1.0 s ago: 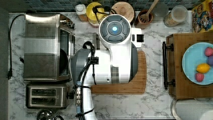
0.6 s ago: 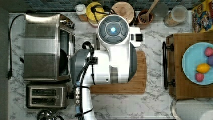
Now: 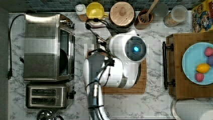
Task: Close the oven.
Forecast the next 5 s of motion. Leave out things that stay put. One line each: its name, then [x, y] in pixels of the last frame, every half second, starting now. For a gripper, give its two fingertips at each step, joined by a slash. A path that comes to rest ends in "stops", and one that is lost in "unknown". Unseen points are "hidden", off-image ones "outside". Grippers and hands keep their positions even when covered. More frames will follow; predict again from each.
glass oven door with metal handle: [86, 57] [86, 57] [86, 57] [86, 57] [86, 57] [86, 57] [86, 57] [86, 57] [85, 57] [84, 56] [81, 56]
gripper: [108, 45]/[105, 44] [116, 58]/[114, 57] [118, 54]/[116, 54] [113, 50]/[111, 49] [107, 56]/[105, 56] [104, 58]/[102, 58] [101, 59]/[99, 59] [101, 59]/[99, 59] [100, 59]/[98, 59] [96, 58]/[94, 58] [93, 56]/[90, 56]

